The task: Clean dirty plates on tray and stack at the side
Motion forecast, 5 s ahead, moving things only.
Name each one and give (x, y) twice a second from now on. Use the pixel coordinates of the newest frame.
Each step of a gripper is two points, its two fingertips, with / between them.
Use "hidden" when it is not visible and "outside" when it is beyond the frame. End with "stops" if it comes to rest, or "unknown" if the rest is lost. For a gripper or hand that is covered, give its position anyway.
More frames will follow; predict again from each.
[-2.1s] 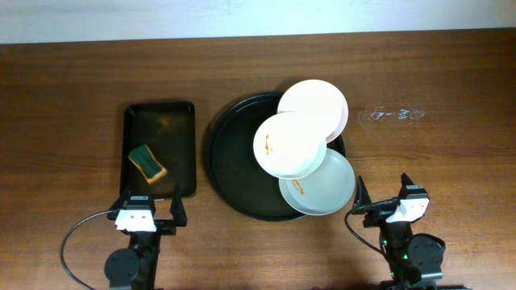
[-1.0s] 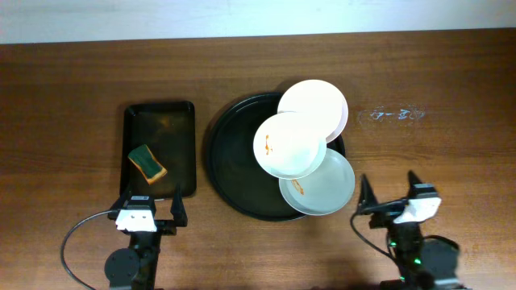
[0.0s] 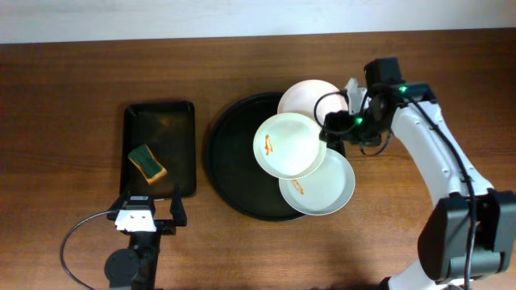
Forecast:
green and yellow sponge: (148, 164) (148, 164) (148, 164) (148, 164) (148, 164) (149, 165) (157, 151) (162, 147) stops
robot's left gripper: (132, 184)/(176, 184) (134, 180)/(178, 182) (126, 121)/(176, 133) (131, 151)/(154, 143) (136, 159)/(161, 144) (137, 162)/(158, 148) (149, 132)/(158, 126) (151, 142)/(174, 130) (154, 141)/(173, 134) (158, 140)/(163, 138) (149, 170)/(172, 163)
robot's right gripper: (321, 137)/(347, 139) (306, 145)/(333, 143) (308, 146)/(337, 144) (305, 148)/(339, 145) (305, 148)/(338, 145) (305, 149)/(339, 147) (305, 149)/(339, 147) (304, 145)/(338, 142) stops

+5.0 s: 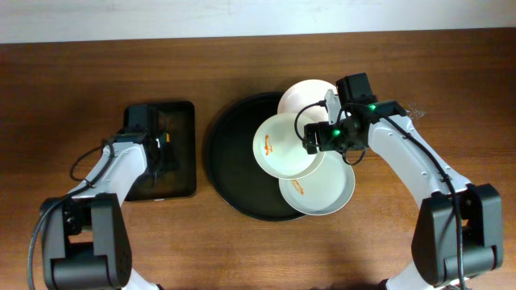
cream white plate: (289, 146) (289, 146) (289, 146) (289, 146) (289, 146) (289, 146) (293, 145) (297, 145) (304, 145) (311, 146) (300, 144)
robot's left gripper: (149, 170)/(172, 163) (161, 168)/(161, 168) (150, 155)/(178, 153) (158, 159)/(176, 160) (162, 156)/(166, 156) (153, 157)/(175, 157) (153, 156)/(175, 156) (153, 156)/(175, 156) (155, 155)/(177, 154) (155, 148)/(178, 145) (154, 127)/(154, 127)
robot's right gripper: (304, 144)/(338, 142) (304, 145)/(338, 142) (306, 145)/(340, 142) (306, 145)/(340, 142) (306, 147)/(340, 144) (308, 143)/(333, 141) (315, 147)/(326, 146) (320, 148)/(322, 148) (350, 141)/(350, 141) (343, 140)/(343, 140) (333, 131)/(334, 131)

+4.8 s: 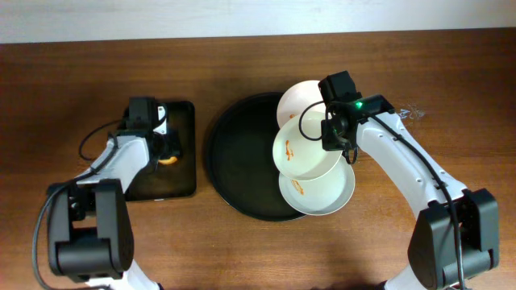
green and yellow sponge: (167, 148) (161, 144) (167, 142) (232, 136) (255, 145) (263, 151) (269, 153) (271, 150) (269, 148) (262, 170) (259, 165)
cream white plate: (308, 146) (289, 141) (276, 140) (276, 143) (277, 147) (278, 150) (281, 164) (283, 165) (281, 164) stops
pale pink plate: (312, 113) (312, 113) (312, 113) (312, 113) (312, 113) (312, 113) (309, 108) (304, 104) stops
robot's left gripper: (168, 146)/(168, 146) (161, 139)/(161, 139) (165, 147)/(165, 147) (243, 132)/(243, 132) (261, 144)/(261, 144) (269, 152)/(269, 152) (273, 150)/(273, 150) (275, 149)/(275, 149) (275, 148)/(275, 148) (266, 170)/(266, 170) (263, 166)/(263, 166)
robot's right gripper: (343, 139)/(343, 139) (322, 129)/(322, 129) (309, 129)/(309, 129) (313, 137)/(313, 137) (308, 144)/(308, 144) (309, 143)/(309, 143) (309, 144)/(309, 144) (317, 160)/(330, 162) (313, 172)/(314, 172) stops

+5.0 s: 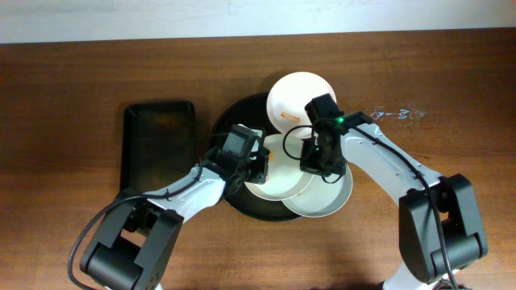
green and yellow sponge: (259, 165) (264, 160) (268, 156) (263, 162) (259, 165) (258, 161) (259, 147) (252, 129) (259, 146) (265, 138) (263, 127)
robot's left gripper: (263, 166)/(263, 166) (265, 162)/(265, 162) (269, 153)/(269, 153) (261, 173)/(261, 173) (257, 164)/(257, 164) (257, 159)/(257, 159) (263, 146)/(263, 146) (254, 121)/(254, 121) (264, 148)/(264, 148) (273, 135)/(273, 135) (266, 128)/(266, 128)

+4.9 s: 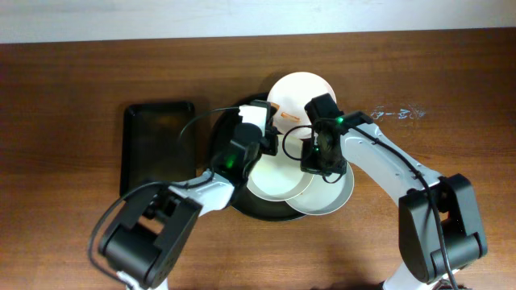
green and yellow sponge: (265, 119) (255, 156) (256, 145) (257, 134) (198, 95) (182, 143) (167, 150) (160, 155) (159, 156) (160, 158) (164, 161)
cream white plate: (280, 168) (279, 168) (279, 168) (280, 168) (272, 144) (273, 118) (270, 113) (350, 101) (407, 116) (408, 130) (406, 129)
robot's left gripper: (271, 120)/(271, 120) (259, 156)/(259, 156) (255, 146)/(255, 146) (259, 136)/(259, 136) (205, 95)/(205, 95) (183, 142)/(183, 142) (162, 151)/(162, 151) (159, 153)/(159, 153) (160, 155)/(160, 155) (157, 158)/(157, 158) (157, 156)/(175, 153)
robot's right gripper: (313, 170)/(313, 170) (313, 170)/(313, 170) (313, 171)/(313, 171) (313, 171)/(313, 171) (307, 139)/(307, 139) (302, 92)/(302, 92) (285, 101)/(285, 101) (381, 78)/(382, 78) (447, 136)/(447, 136) (426, 116)/(449, 128) (394, 123)/(418, 133)

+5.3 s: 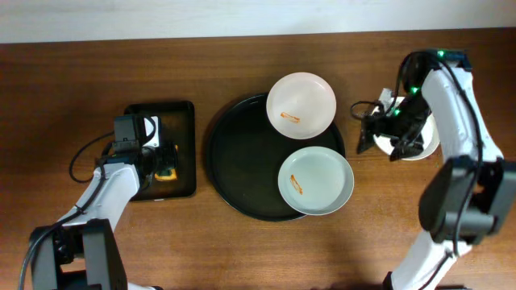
green and yellow sponge: (166, 163) (166, 163) (166, 163) (166, 163) (165, 163) (164, 162) (163, 157) (163, 156) (164, 160) (164, 163) (163, 135)
pale blue plate: (316, 181) (312, 179) (308, 177) (307, 170) (309, 162) (309, 162) (309, 151) (308, 140) (305, 149) (301, 150) (298, 136)
robot's left gripper: (155, 156)/(175, 152) (155, 158)/(175, 155) (155, 158)/(175, 155) (154, 157)/(176, 154) (157, 161)/(172, 159) (163, 145)/(165, 145) (163, 167)/(172, 165) (147, 159)/(182, 153) (161, 155)/(161, 155) (162, 160)/(166, 160) (164, 139)/(164, 139)
robot's right gripper: (358, 153)/(388, 160) (333, 193)/(350, 196) (340, 189)/(344, 190) (343, 168)/(343, 168) (345, 165)/(346, 165) (346, 165)/(346, 165) (345, 164)/(345, 164) (346, 148)/(347, 148) (333, 139)/(333, 139) (331, 140)/(332, 140) (334, 126)/(334, 126)

